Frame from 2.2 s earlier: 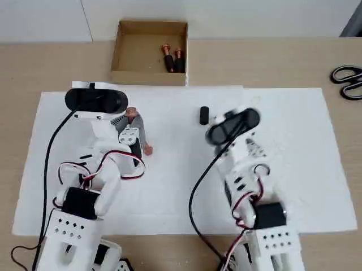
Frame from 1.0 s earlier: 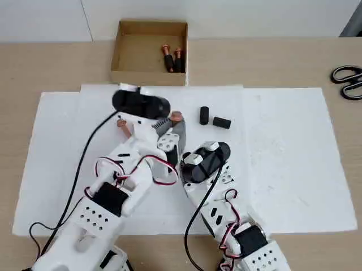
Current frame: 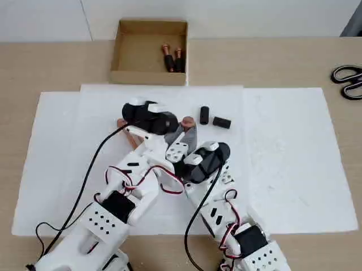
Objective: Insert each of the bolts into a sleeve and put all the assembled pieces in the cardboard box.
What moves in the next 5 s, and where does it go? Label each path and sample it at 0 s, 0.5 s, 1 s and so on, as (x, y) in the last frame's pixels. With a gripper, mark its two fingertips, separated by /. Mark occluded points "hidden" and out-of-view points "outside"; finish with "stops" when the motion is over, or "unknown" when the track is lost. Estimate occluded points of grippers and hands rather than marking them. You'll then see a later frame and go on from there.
copper bolt: (188, 130) (185, 131) (185, 135) (184, 140) (183, 146) (184, 152) (185, 159) (186, 159) (189, 158) (193, 156) hidden
left gripper: (183, 124)/(193, 125) (181, 126)/(191, 126) (180, 129)/(190, 130) (179, 133)/(189, 134) (178, 141)/(188, 141) (177, 145)/(190, 148) (177, 148)/(192, 155) (178, 145)/(196, 153) (172, 139)/(192, 145) (146, 138)/(167, 137) (124, 141)/(145, 138)
right gripper: (183, 161)/(193, 156) (183, 161)/(193, 156) (182, 161)/(193, 156) (182, 161)/(193, 156) (182, 161)/(192, 156) (182, 161)/(193, 157) (183, 161)/(193, 157) (183, 161)/(193, 157) (185, 161)/(196, 156) (193, 152)/(204, 147) (192, 125)/(203, 120)

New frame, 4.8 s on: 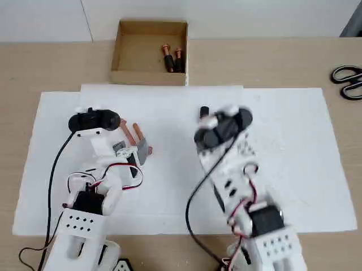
right gripper: (200, 140)/(210, 135) (181, 101)/(191, 97) (162, 63)/(172, 59) (149, 63)/(159, 59) (148, 64)/(162, 58) (176, 46)/(191, 42) (201, 74)/(216, 70) (217, 97)/(232, 92) (214, 117)/(228, 111) (211, 123)/(226, 115) (211, 124)/(225, 115)

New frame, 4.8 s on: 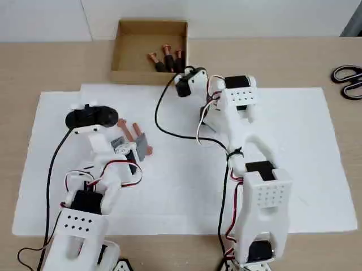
left gripper: (123, 136)/(144, 133) (123, 136)/(144, 133) (120, 137)/(142, 133) (118, 139)/(139, 133) (116, 139)/(137, 133) (117, 141)/(137, 135) (117, 140)/(137, 134) (115, 138)/(136, 132) (115, 133)/(136, 127) (119, 117)/(138, 111) (112, 116)/(128, 108)
right gripper: (210, 123)/(225, 114) (212, 125)/(226, 116) (215, 115)/(230, 108) (219, 104)/(235, 100) (215, 119)/(231, 116) (214, 124)/(230, 121) (214, 123)/(225, 121) (215, 119)/(226, 118) (217, 117)/(227, 115) (221, 117)/(232, 114) (225, 115)/(235, 113)

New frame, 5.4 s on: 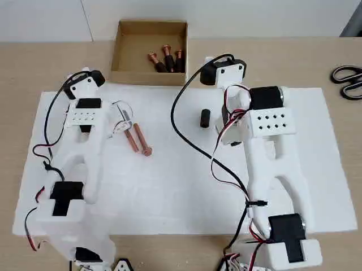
copper bolt: (128, 133) (128, 134) (123, 137) (121, 122) (120, 103) (142, 84) (126, 88) (140, 94) (154, 100) (172, 107) (187, 113)
black sleeve: hidden hidden hidden hidden hidden (239, 121) (236, 135) (224, 140) (212, 144) (201, 149) (195, 153)
left gripper: (113, 121)/(126, 111) (113, 120)/(125, 109) (113, 126)/(125, 113) (114, 112)/(125, 104) (114, 94)/(124, 91) (135, 70)/(147, 68) (119, 84)/(132, 82) (134, 90)/(146, 88) (149, 95)/(160, 94) (167, 102)/(178, 102) (182, 108)/(193, 108)
right gripper: (225, 115)/(235, 112) (225, 115)/(235, 112) (225, 115)/(235, 112) (225, 115)/(235, 112) (225, 115)/(235, 112) (234, 125)/(245, 121) (230, 140)/(242, 135) (218, 144)/(230, 139) (206, 147)/(218, 143) (195, 152)/(207, 148) (190, 156)/(201, 152)

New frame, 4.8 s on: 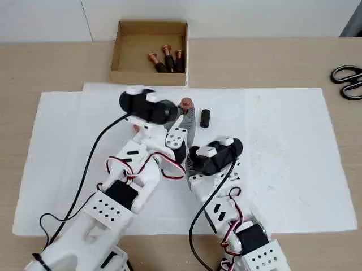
copper bolt: (187, 112) (187, 116) (194, 122) (193, 126) (193, 132) (193, 140) (193, 146) (194, 152) (195, 154) (199, 151) (215, 139)
black sleeve: (195, 153) (196, 153) hidden hidden hidden hidden hidden (195, 157) (195, 157) (199, 154) (215, 142)
left gripper: (182, 106)/(192, 107) (182, 111)/(193, 110) (189, 116)/(200, 117) (188, 121)/(199, 123) (188, 128)/(199, 129) (188, 135)/(199, 137) (187, 137)/(201, 143) (186, 139)/(203, 148) (175, 137)/(198, 145) (113, 120)/(149, 120) (45, 121)/(88, 111)
right gripper: (189, 156)/(201, 152) (190, 156)/(201, 152) (191, 156)/(202, 152) (189, 156)/(201, 152) (189, 156)/(201, 152) (189, 156)/(201, 152) (189, 157)/(200, 152) (189, 157)/(200, 152) (189, 157)/(200, 152) (192, 153)/(204, 150) (206, 126)/(218, 123)

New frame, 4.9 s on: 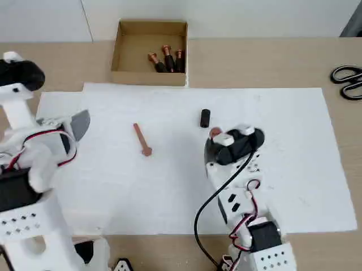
copper bolt: (215, 139) hidden hidden hidden (143, 69) stops
black sleeve: (215, 142) hidden hidden hidden (151, 71) stops
left gripper: (45, 119)/(88, 110) (44, 129)/(88, 118) (46, 132)/(89, 122) (47, 132)/(90, 123) (47, 132)/(90, 123) (48, 134)/(90, 125) (54, 141)/(95, 137) (57, 145)/(98, 144) (59, 148)/(100, 148) stops
right gripper: (209, 142)/(221, 138) (194, 64)/(205, 59) (162, 50)/(171, 46) (161, 53)/(173, 48) (160, 55)/(174, 50) (179, 37)/(195, 33) (221, 36)/(239, 33) (236, 64)/(254, 61) (218, 98)/(234, 95) (207, 108)/(222, 105) (199, 111)/(214, 108)

